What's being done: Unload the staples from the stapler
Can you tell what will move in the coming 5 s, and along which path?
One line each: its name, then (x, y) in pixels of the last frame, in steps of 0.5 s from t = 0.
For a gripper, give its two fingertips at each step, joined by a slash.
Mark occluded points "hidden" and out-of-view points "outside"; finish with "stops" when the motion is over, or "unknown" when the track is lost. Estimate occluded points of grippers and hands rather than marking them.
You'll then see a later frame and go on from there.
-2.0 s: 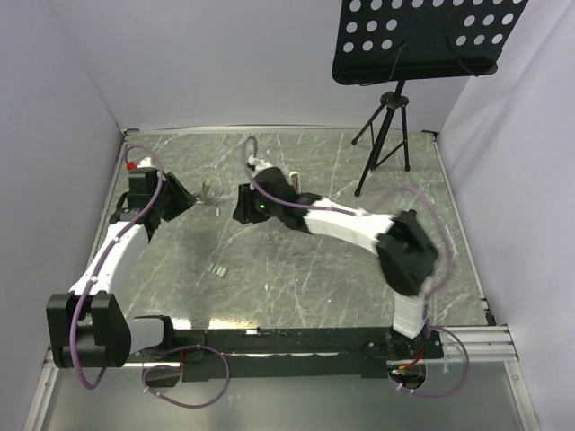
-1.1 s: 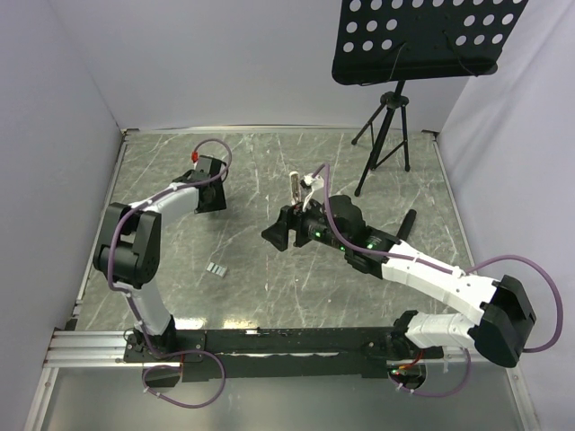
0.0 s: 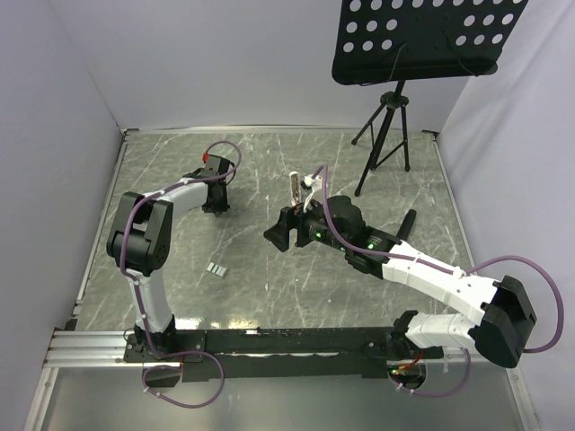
robot's left gripper: (215, 211)/(221, 211) (218, 214)/(222, 214) (219, 224)/(223, 224) (224, 251)/(228, 251) (220, 265)/(225, 265) (220, 267)/(224, 268) (220, 267)/(224, 267) (220, 268)/(223, 269) (219, 272)/(221, 272) (217, 269)/(220, 269) (194, 244)/(194, 244)
robot's right gripper: (265, 233)/(286, 222) (265, 233)/(286, 222) (265, 232)/(287, 221) (268, 232)/(290, 220) (272, 232)/(294, 219) (273, 231)/(296, 218) (274, 231)/(297, 218) (273, 233)/(295, 220) (273, 233)/(295, 220) (272, 234)/(295, 220) (282, 234)/(307, 224)

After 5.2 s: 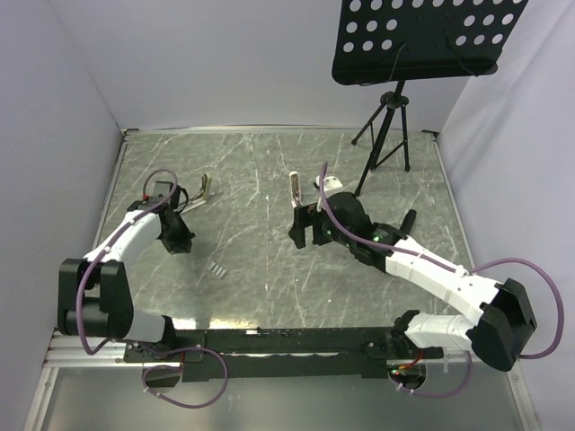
small tray of staples: (217, 269) (217, 269) (227, 282) stops
small white staple box: hidden (335, 210) (335, 210) (335, 210) (335, 210) (335, 210) (335, 210) (337, 213) (336, 228) (300, 263) (272, 264)
robot's left gripper: (189, 250)/(189, 250) (200, 260)/(200, 260) (224, 272)/(224, 272) (221, 220)/(226, 217) (194, 229)/(209, 223) (193, 232)/(208, 226) (194, 231)/(209, 225) (194, 232)/(210, 226) (196, 233)/(212, 227) (198, 236)/(213, 229) (196, 243)/(212, 233)
robot's right gripper: (291, 232)/(318, 224) (324, 218)/(351, 216) (335, 217)/(362, 217) (328, 207)/(354, 205) (327, 210)/(349, 207) (329, 208)/(347, 204) (327, 212)/(342, 208) (331, 213)/(342, 211) (334, 231)/(343, 229) (294, 263)/(304, 262) (244, 259)/(259, 262)

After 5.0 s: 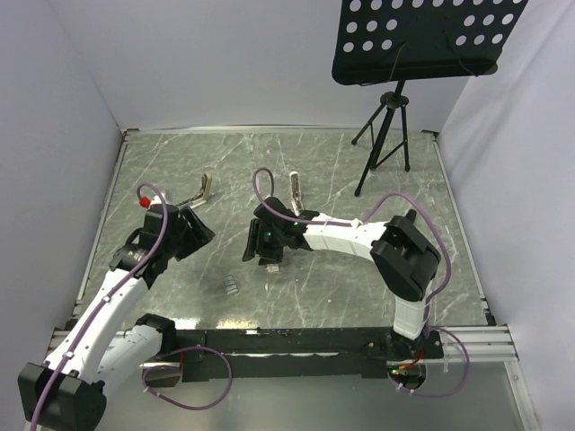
robot's left gripper: (196, 243)/(212, 233) (194, 242)/(211, 232) (186, 236)/(204, 227) (186, 236)/(204, 227) (186, 236)/(204, 227) (186, 237)/(204, 228) (193, 241)/(210, 232) (192, 243)/(208, 233) (190, 237)/(206, 227) (168, 228)/(185, 216) (156, 234)/(170, 219)
robot's right gripper: (244, 259)/(259, 262) (267, 257)/(274, 255) (272, 261)/(276, 261) (271, 260)/(274, 260) (268, 261)/(270, 260) (270, 256)/(275, 255) (273, 267)/(284, 265) (267, 273)/(281, 270) (244, 274)/(260, 271) (226, 279)/(246, 269) (219, 285)/(238, 275)

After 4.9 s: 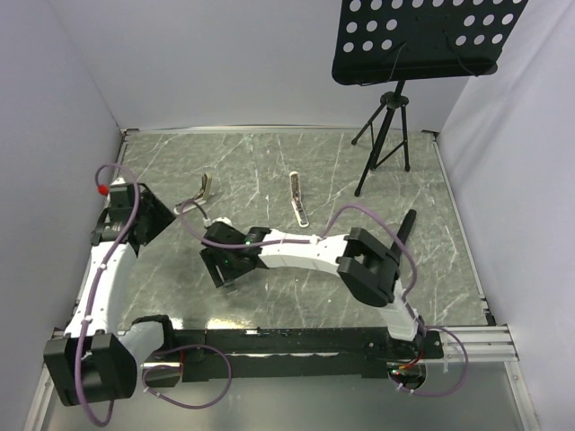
robot's left gripper: (158, 230)/(173, 216) (162, 237)/(175, 223) (164, 238)/(176, 223) (167, 237)/(179, 223) (178, 238)/(190, 225) (213, 246)/(225, 236) (215, 249)/(228, 238) (216, 252)/(227, 242) (219, 251)/(229, 242) (229, 257)/(238, 248) (239, 257)/(248, 249)
robot's right gripper: (217, 283)/(237, 272) (221, 288)/(236, 280) (220, 290)/(232, 283) (225, 291)/(232, 286) (261, 288)/(268, 282) (291, 268)/(298, 261) (288, 269)/(293, 262) (283, 269)/(289, 262) (281, 269)/(287, 262) (273, 270)/(279, 262) (269, 270)/(275, 263)

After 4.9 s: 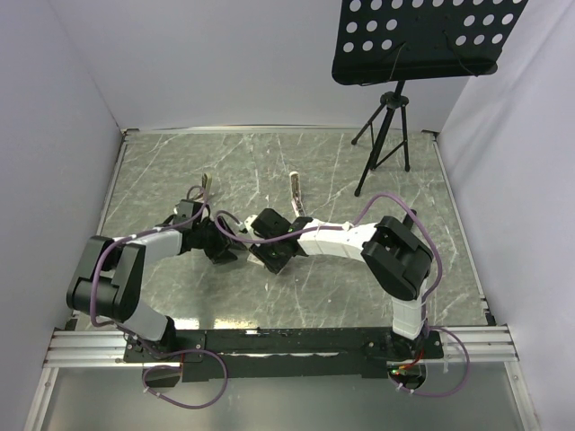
robot's left gripper: (237, 257)/(246, 248) (248, 259)/(254, 253) (246, 258)/(252, 254) (247, 256)/(250, 254) (248, 257)/(251, 255) (251, 256)/(253, 255) (247, 258)/(251, 256) (241, 257)/(248, 253) (246, 264)/(251, 262) (249, 265)/(253, 262) (251, 265)/(255, 263)
robot's right gripper: (270, 270)/(275, 263) (266, 272)/(272, 264) (267, 272)/(272, 264) (267, 272)/(271, 265) (267, 273)/(270, 265) (267, 274)/(270, 266) (267, 272)/(275, 254) (286, 279)/(300, 265) (285, 274)/(301, 262) (280, 270)/(296, 259) (272, 268)/(288, 257)

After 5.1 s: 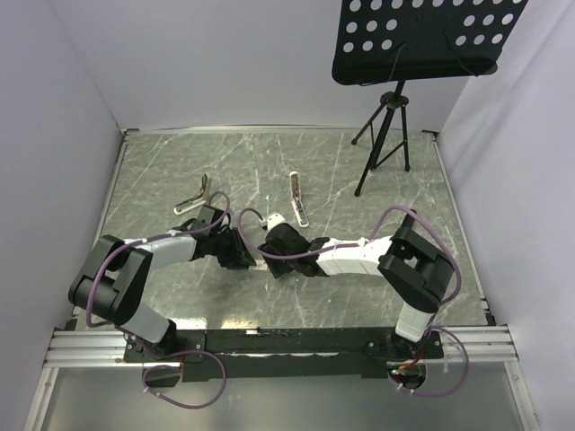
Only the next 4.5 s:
robot's left gripper: (251, 265)/(255, 263) (250, 266)/(256, 262) (241, 259)/(252, 253) (202, 226)/(213, 219) (189, 233)/(203, 225) (188, 234)/(202, 225) (189, 234)/(202, 226) (189, 230)/(208, 220) (201, 218)/(224, 217) (205, 222)/(227, 225)
robot's right gripper: (272, 268)/(287, 257) (269, 265)/(286, 255) (274, 266)/(293, 259) (248, 260)/(275, 254) (244, 266)/(272, 259) (247, 267)/(268, 261) (249, 267)/(266, 262) (247, 251)/(277, 243) (283, 245)/(313, 235) (289, 254)/(318, 244)

